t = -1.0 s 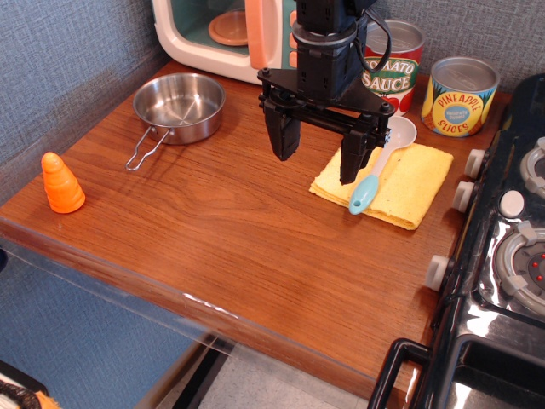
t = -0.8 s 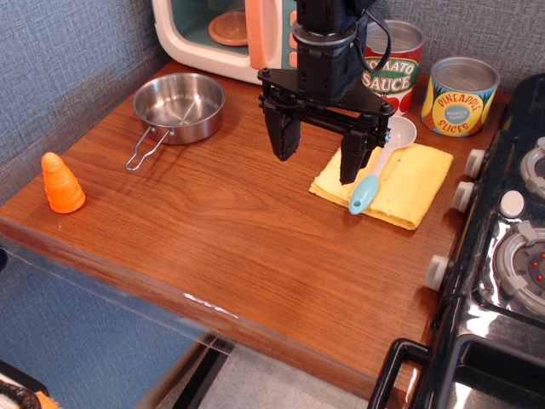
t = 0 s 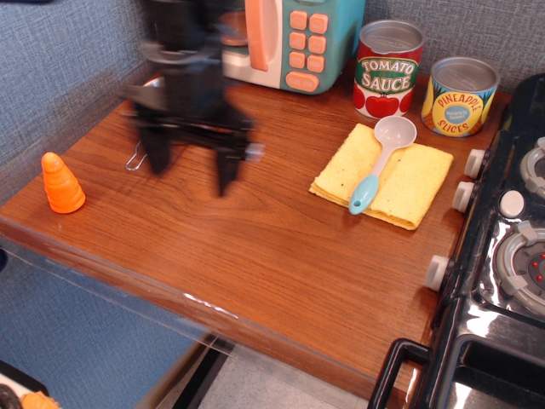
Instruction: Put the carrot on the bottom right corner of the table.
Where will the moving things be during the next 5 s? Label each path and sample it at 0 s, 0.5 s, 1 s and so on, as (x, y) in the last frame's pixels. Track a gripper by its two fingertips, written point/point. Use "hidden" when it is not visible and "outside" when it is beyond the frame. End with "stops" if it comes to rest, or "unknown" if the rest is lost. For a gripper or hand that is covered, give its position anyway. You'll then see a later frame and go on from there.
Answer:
orange toy carrot: (62, 185) (62, 185) (62, 185) (62, 185) (62, 185) (68, 185) (77, 186) (185, 196) (321, 255) (341, 268) (361, 281)
black robot gripper: (158, 174)/(222, 194) (37, 187)/(107, 194) (0, 181)/(60, 186) (4, 181)/(68, 184) (14, 182)/(77, 185) (33, 184)/(86, 186) (54, 184)/(91, 187) (163, 190)/(202, 198) (301, 244)/(336, 261) (311, 253)/(358, 281) (322, 263)/(380, 301)

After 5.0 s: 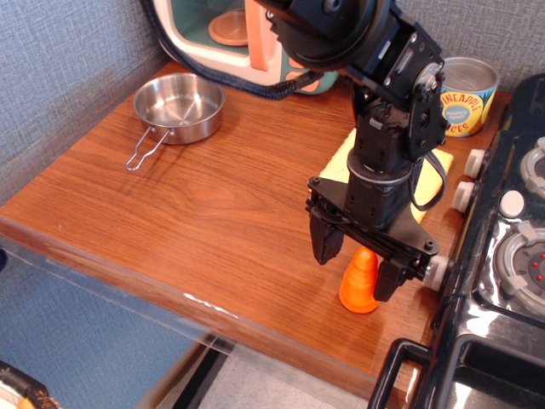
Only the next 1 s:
black robot gripper: (322, 263)/(380, 301) (296, 201)/(364, 231) (238, 181)/(306, 202)

